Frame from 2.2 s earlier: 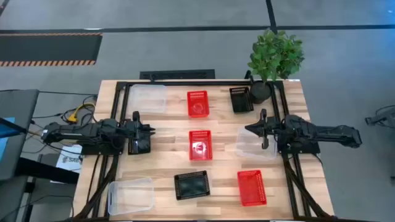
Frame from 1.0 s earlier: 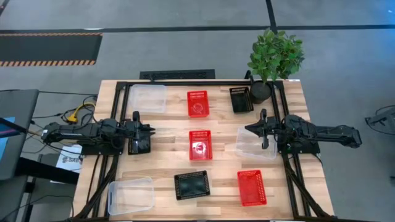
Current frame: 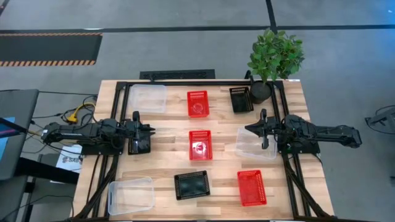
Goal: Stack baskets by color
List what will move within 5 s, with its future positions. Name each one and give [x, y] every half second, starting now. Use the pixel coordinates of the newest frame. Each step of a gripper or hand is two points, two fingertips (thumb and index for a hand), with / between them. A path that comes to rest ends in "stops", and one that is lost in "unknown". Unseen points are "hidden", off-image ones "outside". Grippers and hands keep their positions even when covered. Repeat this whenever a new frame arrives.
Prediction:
robot's left gripper: [156, 131]/[156, 133] [156, 130]/[156, 132] [156, 130]/[156, 133] [150, 112]/[151, 114] [152, 115]/[153, 118] [158, 116]/[160, 122] [162, 114]/[164, 124] stops
robot's right gripper: [245, 128]/[245, 127] [245, 128]/[245, 127] [245, 128]/[245, 127] [246, 125]/[246, 124] [249, 121]/[249, 118] [247, 121]/[249, 115] [252, 128]/[255, 121] [252, 135]/[254, 128] [252, 136]/[253, 130] [248, 139]/[249, 132] [240, 138]/[242, 132]

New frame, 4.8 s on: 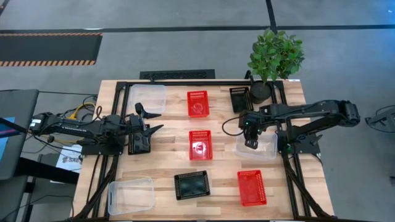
small red basket: [201, 145] [201, 145] [201, 145] [201, 145] [202, 146] [202, 148] [202, 149] [199, 148] [199, 144] [198, 118] [198, 104]
robot's right gripper: [245, 139]/[246, 133] [234, 139]/[234, 133] [212, 135]/[212, 129] [200, 137]/[200, 131] [199, 138]/[199, 132] [198, 136]/[198, 129] [199, 139]/[199, 133] [197, 135]/[197, 134] [198, 130]/[198, 130] [198, 103]/[198, 103] [198, 86]/[198, 86]

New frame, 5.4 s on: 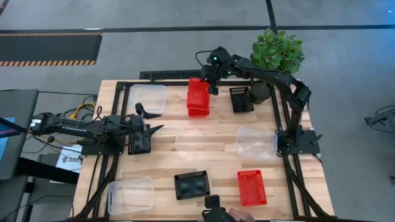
small red basket: [199, 94] [200, 98] [200, 99] [200, 101] [201, 101] [200, 101] [199, 101] [199, 105] stops
human hand: [230, 214]/[231, 210] [229, 213]/[231, 209] [229, 213]/[231, 209] [225, 213]/[229, 209] [222, 212]/[229, 209] [220, 211]/[229, 208] [219, 210]/[229, 208] [219, 211]/[230, 212] outside outside outside
robot's right gripper: [200, 82]/[200, 82] [200, 87]/[200, 87] [200, 87]/[200, 87] [199, 89]/[199, 87] [199, 89]/[199, 87] [199, 89]/[199, 87] [199, 90]/[199, 86] [199, 91]/[199, 84] [203, 95]/[203, 88] [222, 125]/[222, 119] [224, 136]/[223, 130]

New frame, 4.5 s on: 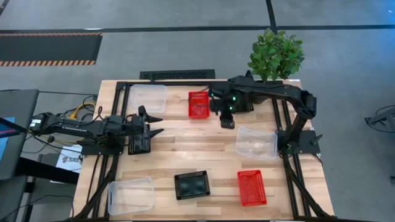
small black basket: [139, 139] [139, 139] [139, 139] [139, 139] [139, 139] [139, 139] [139, 139] [145, 135] [166, 124] [194, 112] [215, 104]
robot's left gripper: [163, 121]/[164, 130] [163, 123]/[164, 131] [146, 140]/[149, 147] [142, 149]/[144, 157] [145, 149]/[146, 158] [143, 151]/[144, 157] [144, 154]/[144, 154] [147, 153]/[147, 153] [168, 141]/[168, 141] [195, 128]/[195, 128] [221, 118]/[221, 118]
robot's right gripper: [222, 125]/[222, 119] [224, 136]/[223, 130] [216, 131]/[215, 126] [214, 135]/[213, 130] [213, 136]/[212, 130] [212, 135]/[211, 130] [212, 135]/[211, 130] [218, 134]/[217, 129] [227, 131]/[226, 126] [231, 126]/[231, 121] [234, 127]/[233, 122]

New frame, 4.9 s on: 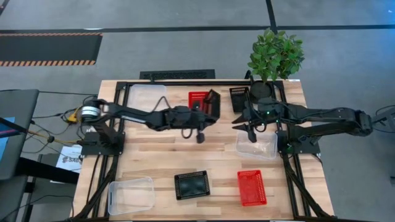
small black basket: [212, 106] [229, 94] [243, 93] [241, 91] [241, 92] [241, 93] [239, 99] stops
robot's left gripper: [217, 121]/[217, 121] [236, 106]/[236, 106] [247, 106]/[247, 106] [244, 103]/[244, 103] [242, 105]/[242, 105] [242, 105]/[242, 105] [242, 104]/[242, 106] [245, 100]/[246, 105] [236, 102]/[237, 107] [221, 99]/[221, 102] [200, 96]/[200, 96]
robot's right gripper: [232, 128]/[232, 123] [243, 109]/[245, 104] [245, 108]/[247, 103] [245, 107]/[247, 103] [245, 107]/[247, 102] [245, 107]/[247, 102] [245, 107]/[247, 102] [245, 107]/[247, 103] [244, 108]/[246, 103] [235, 113]/[236, 108] [225, 113]/[226, 112]

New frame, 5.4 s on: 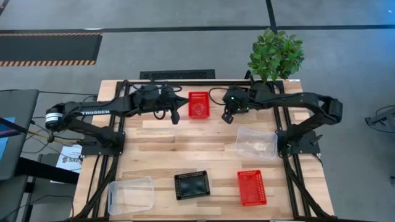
robot's left gripper: [189, 100]/[189, 100] [189, 102]/[189, 102] [189, 104]/[189, 104] [189, 104]/[189, 104] [188, 104]/[188, 104] [188, 104]/[188, 104] [188, 104]/[188, 104] [185, 101]/[185, 101] [183, 101]/[183, 101] [184, 101]/[184, 101] [182, 105]/[182, 105]
robot's right gripper: [224, 108]/[224, 108] [224, 109]/[224, 109] [225, 110]/[225, 110] [229, 100]/[229, 100] [239, 106]/[239, 106] [239, 109]/[240, 109] [238, 107]/[238, 107] [227, 106]/[227, 106] [226, 106]/[226, 106] [229, 101]/[230, 101] [225, 108]/[230, 105]

